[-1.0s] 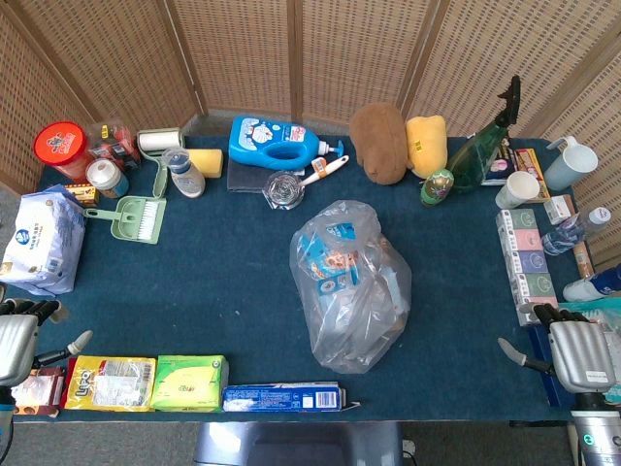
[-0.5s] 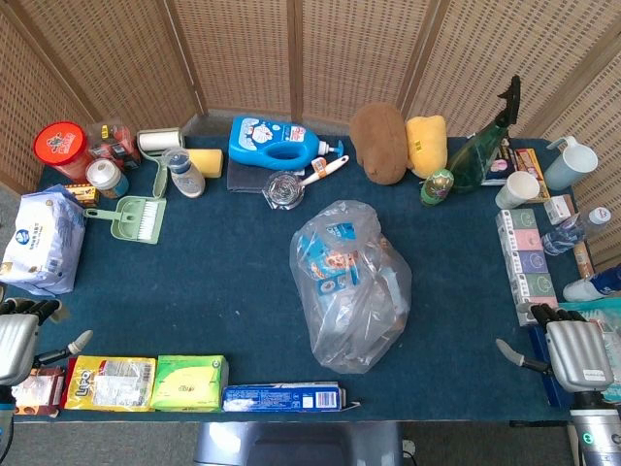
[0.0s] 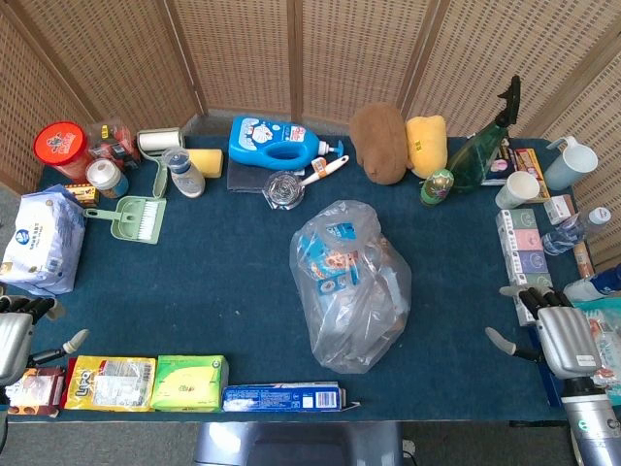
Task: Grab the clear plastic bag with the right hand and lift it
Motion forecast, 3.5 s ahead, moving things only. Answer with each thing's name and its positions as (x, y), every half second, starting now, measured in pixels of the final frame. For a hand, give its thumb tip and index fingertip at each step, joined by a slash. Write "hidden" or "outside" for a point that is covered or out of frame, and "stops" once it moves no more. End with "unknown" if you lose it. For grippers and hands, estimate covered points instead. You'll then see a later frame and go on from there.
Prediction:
clear plastic bag with groceries: (350, 286) (350, 286) (350, 286) (350, 286) (351, 285) (351, 281) (354, 269) (384, 236)
right robot hand: (486, 329)/(501, 290) (439, 299)/(444, 267) (394, 284)/(387, 256) (358, 284)/(344, 252) (353, 270)/(324, 252) (377, 238)/(320, 259) (412, 185)/(353, 231) (425, 153)/(412, 180)

